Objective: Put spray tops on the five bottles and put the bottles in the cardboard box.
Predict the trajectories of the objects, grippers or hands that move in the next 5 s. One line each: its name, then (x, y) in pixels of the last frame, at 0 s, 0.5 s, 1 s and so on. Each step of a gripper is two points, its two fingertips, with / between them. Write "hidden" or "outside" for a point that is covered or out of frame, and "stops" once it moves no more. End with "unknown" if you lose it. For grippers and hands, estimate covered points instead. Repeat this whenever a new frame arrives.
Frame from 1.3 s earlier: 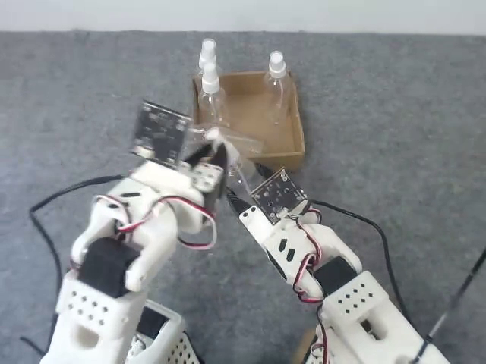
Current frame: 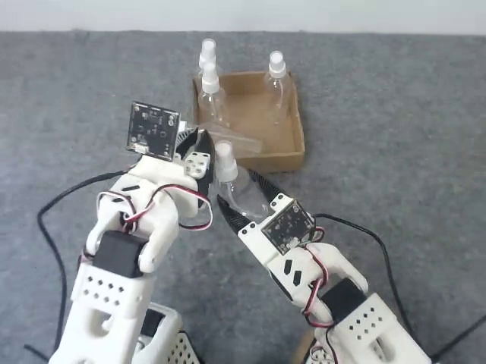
clear plastic bottle: (247, 196) (248, 195) (250, 194) (251, 193) (254, 195) (270, 185) (305, 166) (338, 148) (350, 144) (353, 146) (355, 146)
white spray top: (226, 163) (233, 163) (239, 162) (245, 164) (257, 174) (272, 164) (310, 146) (346, 127) (359, 118) (365, 117) (369, 117)
left gripper: (197, 127)/(205, 130) (205, 134)/(213, 137) (213, 141)/(220, 144) (221, 148)/(227, 151) (232, 157)/(237, 159) (200, 150)/(206, 152) (160, 154)/(167, 154) (134, 159)/(140, 159) (128, 159)/(135, 159) stops
right gripper: (217, 195)/(248, 169) (221, 194)/(252, 168) (224, 192)/(256, 167) (227, 191)/(259, 166) (232, 199)/(265, 168) (248, 185)/(283, 161) (284, 164)/(323, 148) (319, 144)/(357, 136) (333, 137)/(366, 134) (338, 134)/(369, 135) (340, 132)/(372, 134)

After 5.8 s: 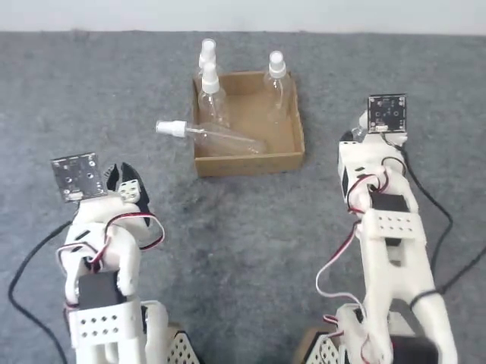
white spray top: (177, 129) (177, 129) (177, 129) (177, 129) (177, 129) (177, 129) (177, 129) (177, 130) (176, 126) (174, 121) (173, 116)
left gripper: (115, 163)/(123, 162) (94, 164)/(101, 162) (89, 165)/(96, 164) (84, 167)/(90, 165) stops
right gripper: (348, 131)/(380, 134) (353, 149)/(387, 146) (339, 152)/(377, 144) (254, 168)/(283, 149) (213, 155)/(237, 134) (203, 149)/(227, 129) (203, 149)/(226, 129) (206, 148)/(224, 129) (205, 145)/(223, 126) (203, 142)/(221, 122) (201, 139)/(220, 118)

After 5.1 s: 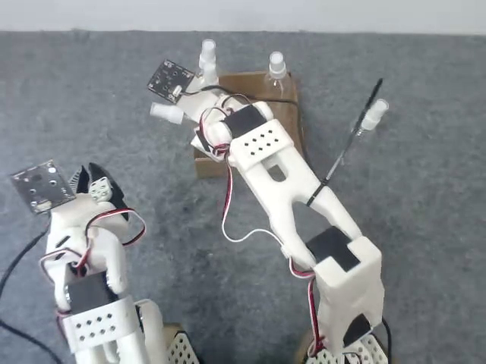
clear plastic bottle: (222, 132) (216, 114) (223, 115) (240, 129) (223, 144) (209, 155) (206, 193) (231, 241) (237, 249) stops
white spray top: (172, 115) (163, 87) (170, 82) (188, 90) (169, 112) (160, 116) (166, 154) (174, 192) stops
left gripper: (82, 165)/(89, 162) (82, 165)/(89, 162) (82, 165)/(89, 162) (82, 165)/(89, 162) (96, 136)/(103, 135) (117, 109)/(126, 108) (118, 105)/(128, 105) (46, 138)/(56, 137) (54, 166)/(62, 164) (60, 171)/(68, 168) (60, 171)/(68, 168)
right gripper: (200, 138)/(219, 118) (191, 120)/(215, 99) (199, 122)/(226, 99) (217, 136)/(249, 112) (197, 154)/(229, 126) (186, 159)/(215, 134) (185, 161)/(208, 139) (192, 168)/(214, 148) (197, 201)/(220, 180) (201, 222)/(225, 201) (205, 239)/(230, 217)

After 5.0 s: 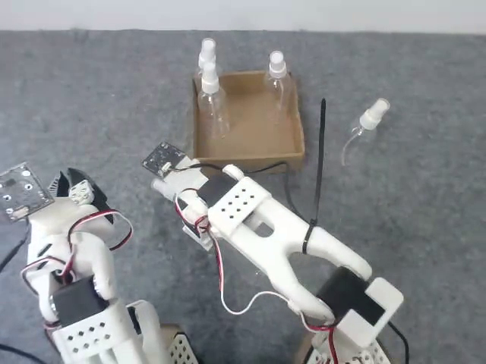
clear plastic bottle: (238, 249) (238, 249) (238, 249) (239, 249) (249, 242) (258, 221) (254, 215) (248, 214) (248, 214) (247, 215) (245, 213)
white spray top: (175, 196) (175, 196) (174, 196) (174, 196) (175, 198) (176, 199) (176, 199) (176, 199) (174, 199) (165, 200) (156, 196)
left gripper: (60, 171)/(68, 168) (62, 171)/(70, 168) (63, 173)/(71, 170) (63, 173)/(71, 170) (73, 170)/(89, 164) (96, 172)/(118, 169) (120, 174)/(145, 171) (142, 177)/(167, 173) (152, 184)/(168, 181) (153, 185)/(164, 183) (147, 179)/(157, 177)
right gripper: (205, 239)/(230, 217) (214, 247)/(238, 226) (215, 247)/(237, 227) (215, 246)/(236, 227) (220, 234)/(244, 214) (231, 221)/(259, 198) (229, 217)/(258, 194) (225, 216)/(254, 194) stops

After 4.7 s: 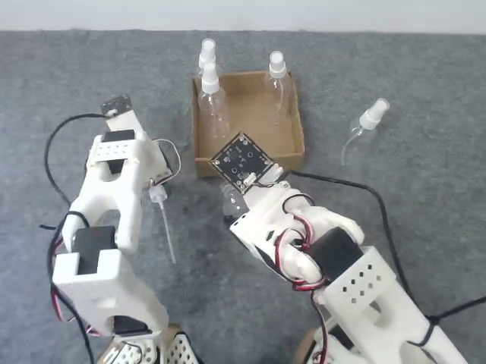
clear plastic bottle: (247, 215) (243, 212) (237, 212) (231, 212) (224, 213) (218, 221) (216, 223) (215, 215) (214, 206) (215, 204) (218, 201)
white spray top: (159, 200) (154, 193) (135, 167) (116, 141) (109, 119) (131, 119) (144, 127) (164, 141) (181, 155) (190, 164) (200, 169)
left gripper: (151, 184)/(161, 182) (144, 176)/(155, 174) (122, 152)/(135, 146) (99, 127)/(114, 118) (89, 105)/(106, 94) (110, 101)/(128, 90) (123, 109)/(140, 99) (146, 124)/(162, 115) (164, 138)/(182, 131) (174, 149)/(194, 144) (177, 149)/(206, 147)
right gripper: (224, 217)/(253, 195) (221, 214)/(250, 192) (214, 214)/(242, 192) (207, 215)/(235, 193) (200, 217)/(227, 195) (193, 223)/(221, 202) (191, 226)/(218, 204) (194, 221)/(218, 194) (196, 215)/(217, 183) (197, 211)/(220, 180) (201, 207)/(225, 177)

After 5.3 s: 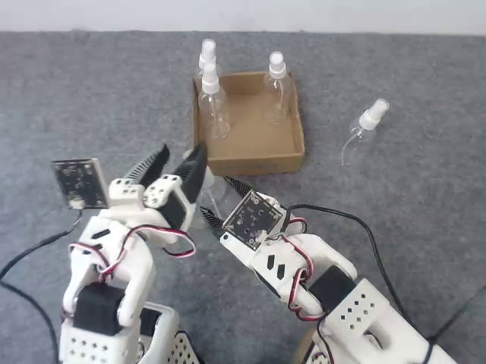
clear plastic bottle: (218, 201) (218, 201) (212, 203) (210, 204) (213, 206) (214, 194) (215, 171) (216, 149) (216, 143) stops
white spray top: (200, 171) (201, 171) (197, 175) (201, 177) (215, 185) (224, 179) (225, 160) (227, 142) hidden hidden hidden
left gripper: (166, 143)/(204, 141) (122, 137)/(146, 128) (149, 142)/(162, 138) (167, 145)/(176, 144) (186, 150)/(195, 152) (174, 154)/(183, 155) (139, 156)/(147, 155) (103, 158)/(111, 155) stops
right gripper: (200, 206)/(225, 177) (201, 206)/(225, 176) (194, 211)/(218, 180) (193, 214)/(217, 182) (197, 216)/(222, 185) (199, 205)/(229, 174) (199, 183)/(236, 154) (200, 162)/(243, 134) (198, 149)/(235, 127) (197, 136)/(228, 120) (197, 140)/(228, 123)

